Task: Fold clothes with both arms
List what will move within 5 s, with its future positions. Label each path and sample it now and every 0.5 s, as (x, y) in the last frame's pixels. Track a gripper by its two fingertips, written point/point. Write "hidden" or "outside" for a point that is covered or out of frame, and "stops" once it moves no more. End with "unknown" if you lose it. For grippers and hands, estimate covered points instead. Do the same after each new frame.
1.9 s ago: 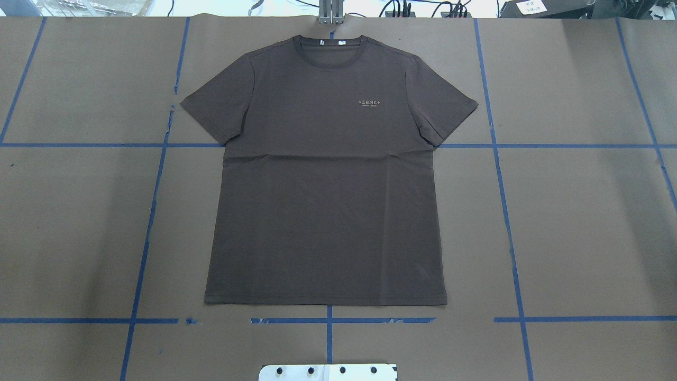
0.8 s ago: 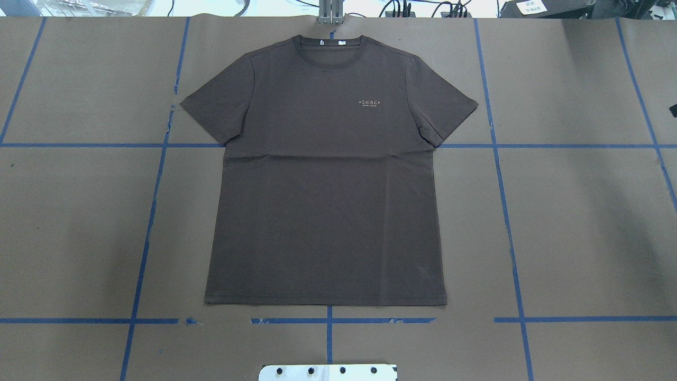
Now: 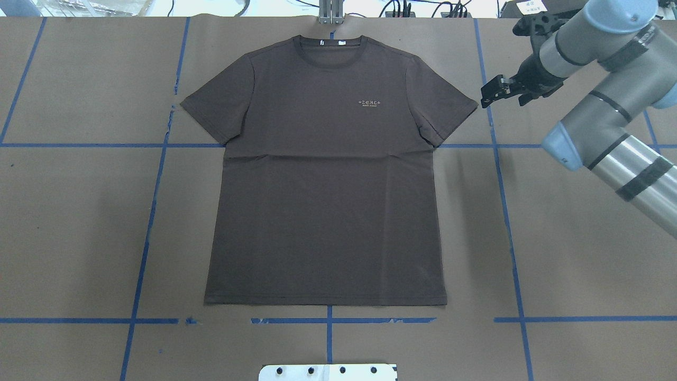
robot's left gripper: outside outside outside outside outside outside outside outside outside (20, 46)/(58, 55) (121, 74)/(159, 74)
robot's right gripper: (485, 105)/(519, 102) (459, 100)/(493, 99) (456, 102)/(489, 101) (457, 106)/(487, 106) (464, 107)/(471, 107) (450, 96)/(451, 96) (401, 86)/(401, 86) (363, 94)/(364, 94) (353, 99)/(373, 95) (375, 106)/(412, 105) (434, 123)/(475, 124)

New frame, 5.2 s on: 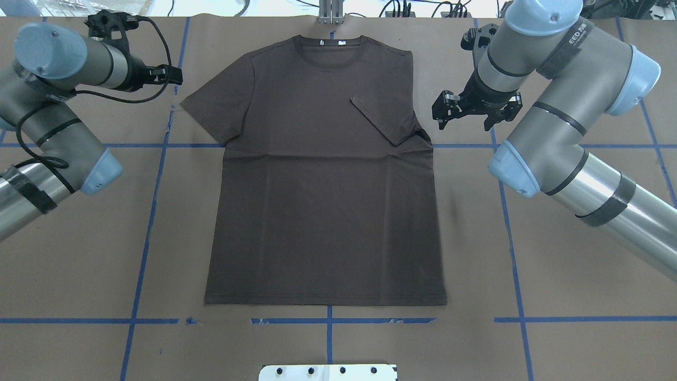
robot's left gripper: (143, 84)/(179, 82) (167, 101)/(202, 98) (171, 102)/(205, 99) (170, 104)/(202, 101) (177, 103)/(197, 102) (183, 102)/(195, 101) (199, 95)/(200, 95) (242, 75)/(243, 75) (278, 86)/(279, 86) (288, 84)/(289, 84) (288, 85)/(299, 82)

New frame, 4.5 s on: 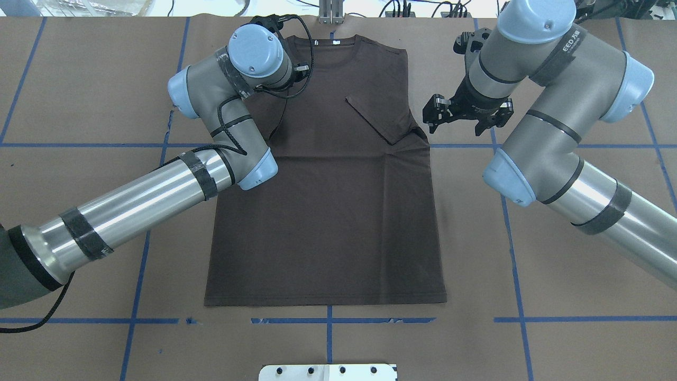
robot's left gripper: (288, 84)/(289, 84) (288, 85)/(300, 81) (276, 101)/(312, 91) (238, 128)/(278, 121) (211, 141)/(253, 135) (211, 141)/(253, 135) (211, 142)/(253, 135) (211, 141)/(254, 135) (211, 141)/(253, 135) (210, 144)/(252, 138) (198, 212)/(239, 201)
robot's right gripper: (432, 130)/(474, 133) (432, 131)/(474, 133) (427, 151)/(469, 153) (426, 205)/(465, 208) (422, 258)/(463, 262) (420, 278)/(460, 282) (423, 282)/(457, 285) (428, 286)/(453, 288) (435, 290)/(446, 291) (437, 290)/(438, 290) (429, 285)/(430, 285)

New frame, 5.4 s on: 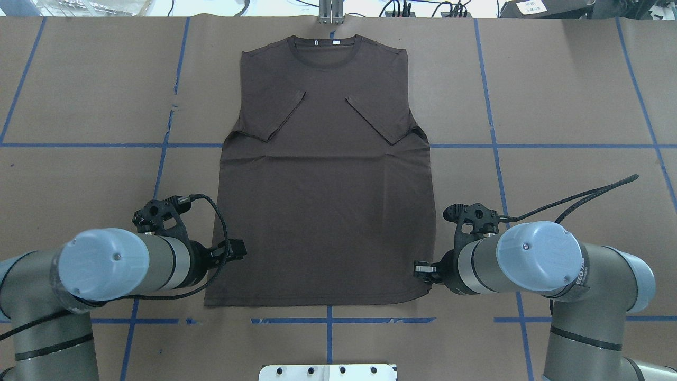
dark brown T-shirt: (326, 179) (326, 179) (326, 179) (326, 179) (326, 179) (325, 179) (324, 181) (322, 182) (321, 188) (324, 213) (328, 241)
robot's left gripper: (198, 269)/(239, 253) (197, 293)/(237, 276) (195, 302)/(235, 285) (196, 302)/(232, 286) (200, 305)/(230, 292) (203, 305)/(230, 293) (211, 303)/(226, 296) (216, 302)/(223, 299) (218, 302)/(219, 301) (218, 335)/(220, 335) (219, 368)/(221, 367)
robot's right gripper: (427, 278)/(429, 279) (427, 273)/(428, 273) (427, 271)/(428, 271) (427, 271)/(428, 271) (426, 271)/(427, 271) (426, 270)/(427, 271) (426, 270)/(427, 270) (427, 270)/(428, 270) (432, 271)/(433, 271) (459, 308)/(460, 308) (466, 345)/(468, 345)

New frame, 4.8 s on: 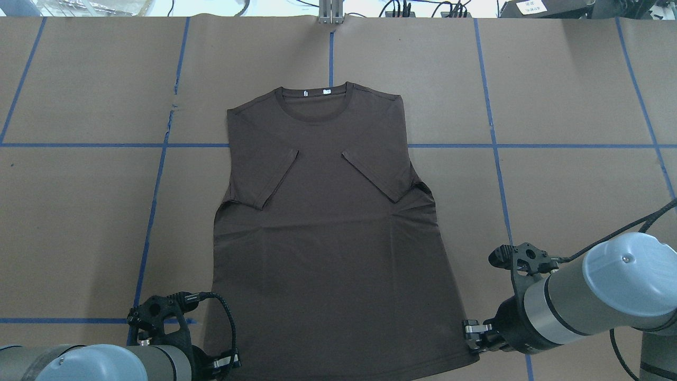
dark brown T-shirt: (329, 241) (326, 233) (323, 188) (320, 170) (319, 164) (316, 156) stops
robot's left gripper: (219, 365)/(221, 365) (217, 337)/(219, 336) (214, 234)/(216, 234) (208, 162)/(210, 161) (209, 126)/(210, 125) (206, 114)/(208, 113) (214, 108)/(216, 107) (221, 106)/(224, 105) (209, 108)/(241, 99) (211, 103)/(249, 93) (215, 100)/(253, 89)
robot's right gripper: (470, 346)/(471, 346) (452, 295)/(453, 296) (435, 197)/(436, 197) (430, 142)/(431, 142) (424, 103)/(425, 103) (417, 84)/(418, 85) (410, 82)/(411, 82) (404, 90)/(405, 91) (398, 97)/(415, 104) (393, 145)/(429, 155) (405, 178)/(441, 187)

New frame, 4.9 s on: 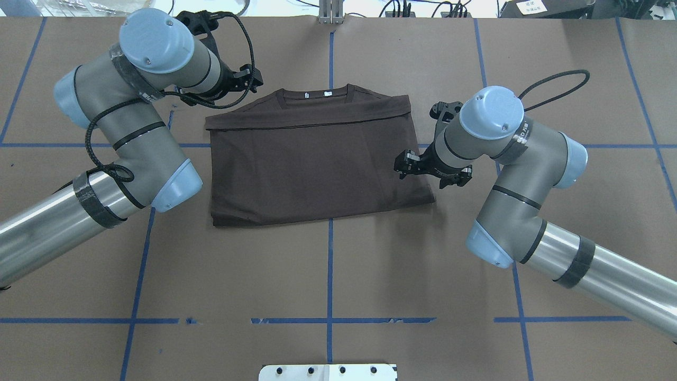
dark brown T-shirt: (317, 157) (317, 157) (317, 157) (317, 157) (325, 163) (358, 202) (389, 248) (401, 271) stops
robot's left gripper: (214, 100)/(253, 89) (217, 99)/(256, 88) (217, 98)/(257, 87) (218, 98)/(258, 87) (219, 97)/(258, 86) (219, 97)/(259, 85) (220, 97)/(261, 86) (234, 148)/(274, 134) (252, 244)/(289, 224) (263, 278)/(293, 261) (274, 266)/(280, 262)
robot's right gripper: (403, 176)/(439, 185) (411, 198)/(447, 206) (413, 208)/(438, 212) (425, 209)/(425, 209) (432, 215)/(432, 215) (457, 286)/(457, 286) outside (457, 372)/(474, 376) (440, 261)/(480, 278) (433, 223)/(473, 243) (433, 219)/(472, 239)

